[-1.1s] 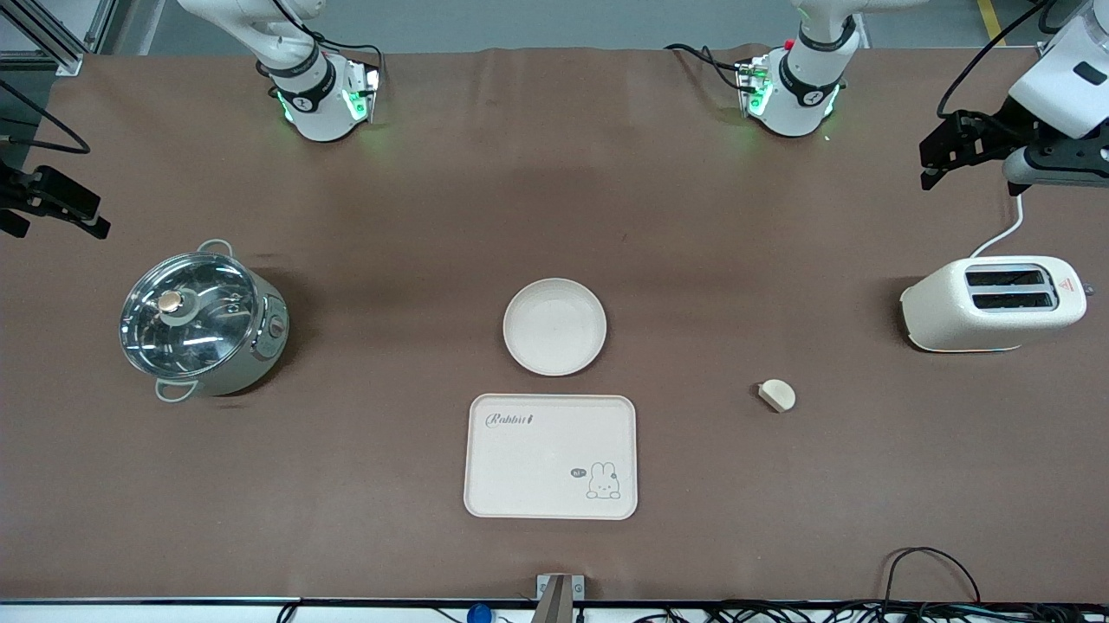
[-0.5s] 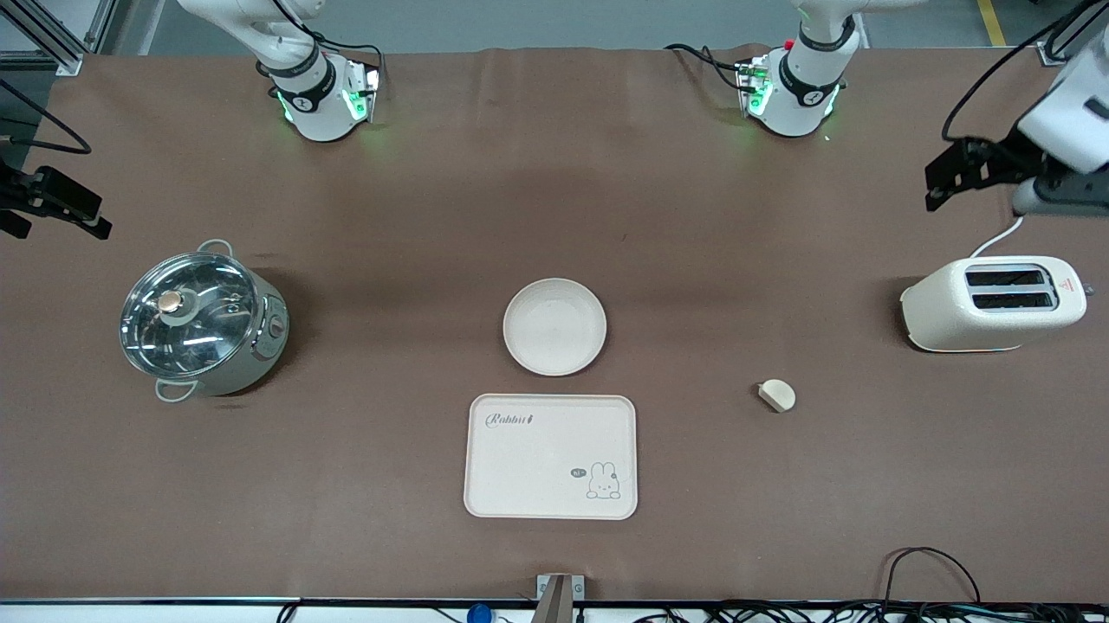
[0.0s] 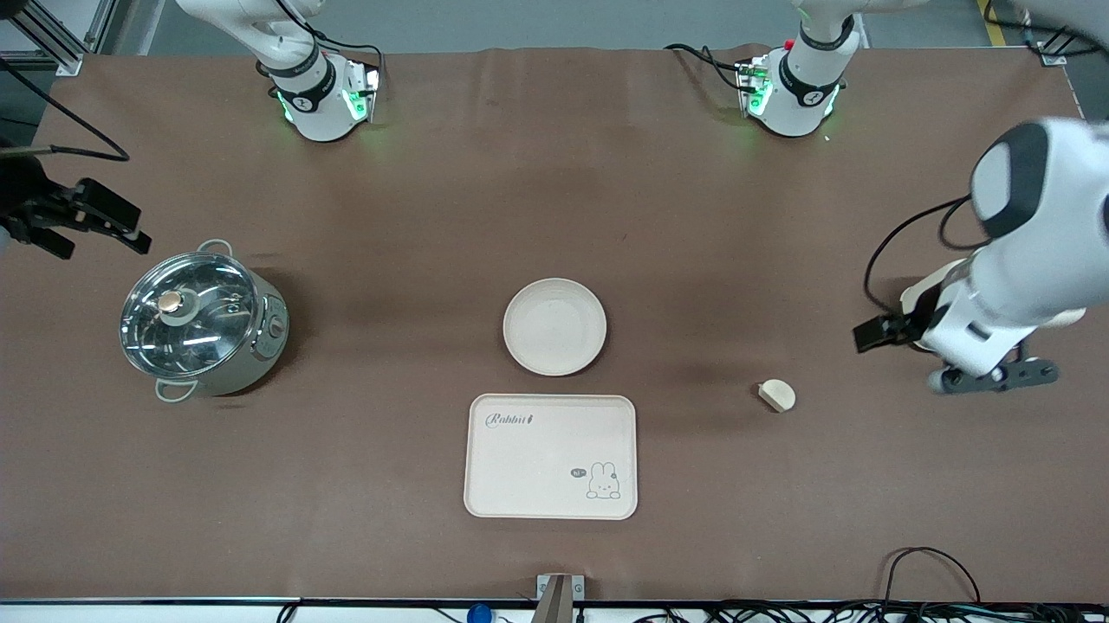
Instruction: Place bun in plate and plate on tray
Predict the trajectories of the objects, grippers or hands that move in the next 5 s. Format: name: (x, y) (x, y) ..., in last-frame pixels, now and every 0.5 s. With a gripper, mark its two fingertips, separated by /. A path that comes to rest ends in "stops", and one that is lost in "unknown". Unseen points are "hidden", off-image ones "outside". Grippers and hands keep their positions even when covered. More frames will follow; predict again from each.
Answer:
small cream bun: (776, 395) (776, 395) (776, 395) (775, 393) (698, 383) hidden hidden (563, 324) (575, 325) (574, 363) (563, 405)
round cream plate: (554, 325) (554, 325) (554, 325) (554, 325) (554, 325) (554, 325) (554, 325) (556, 326) (565, 328) (566, 365) (555, 406)
robot's left gripper: (859, 348)/(920, 341) (778, 404)/(819, 379) (763, 408)/(795, 377) (766, 399)/(779, 386) (698, 387)/(703, 380) (575, 330)/(583, 323) (548, 333)/(572, 310) (596, 376)/(629, 340) (796, 356)/(843, 319) (942, 265)/(1016, 246) (989, 200)/(1069, 188)
robot's right gripper: (76, 254)/(147, 249) (180, 312)/(243, 311) (310, 357)/(362, 358) (409, 380)/(454, 383) (457, 349)/(500, 349) (491, 320)/(531, 317) (496, 325)/(511, 324) (503, 326)/(505, 326) (514, 323)/(515, 323) (512, 360)/(514, 360) (493, 426)/(494, 426)

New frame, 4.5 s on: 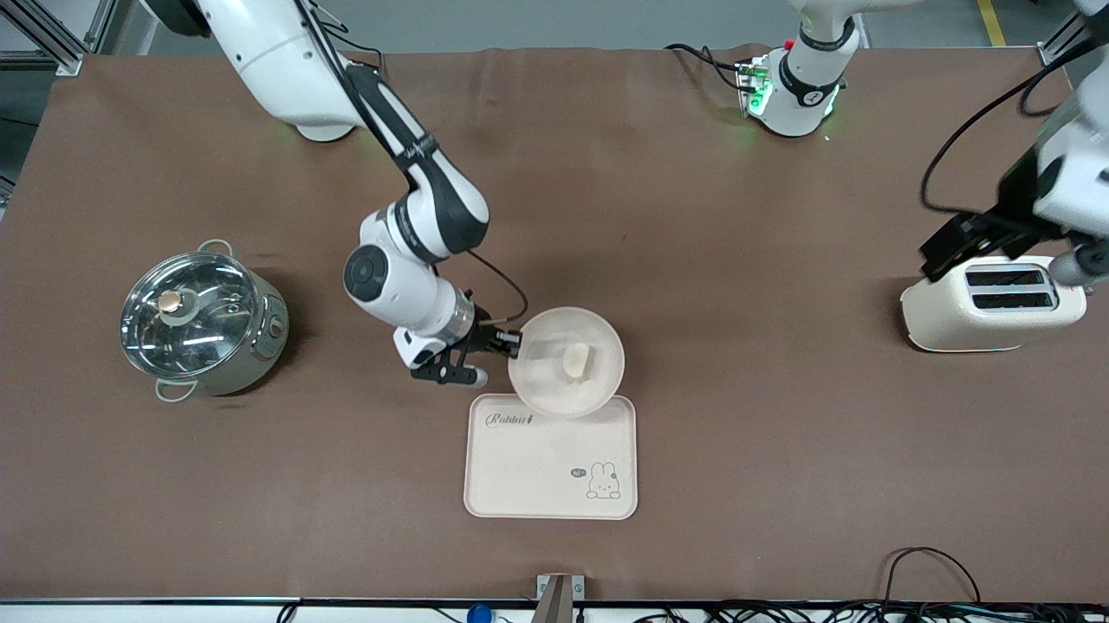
small cream bun: (575, 360) (564, 402) (553, 444) stops
round cream plate: (567, 362) (555, 403) (544, 444) stops
robot's left gripper: (932, 274)/(1004, 254) (991, 201)/(1071, 189) (985, 197)/(1065, 185) (989, 196)/(1069, 184) (990, 195)/(1070, 183) (990, 196)/(1070, 183) (989, 195)/(1069, 183) (989, 195)/(1069, 183) (995, 192)/(1076, 182) (995, 189)/(1077, 181) (986, 180)/(1069, 176)
robot's right gripper: (513, 355)/(514, 355) (493, 423)/(495, 423) (495, 429)/(497, 429) (490, 427)/(503, 431) (455, 439)/(495, 451) (412, 447)/(458, 457) (308, 394)/(356, 400) (228, 310)/(285, 312) (143, 247)/(208, 253) (57, 241)/(119, 254) (28, 231)/(93, 242)

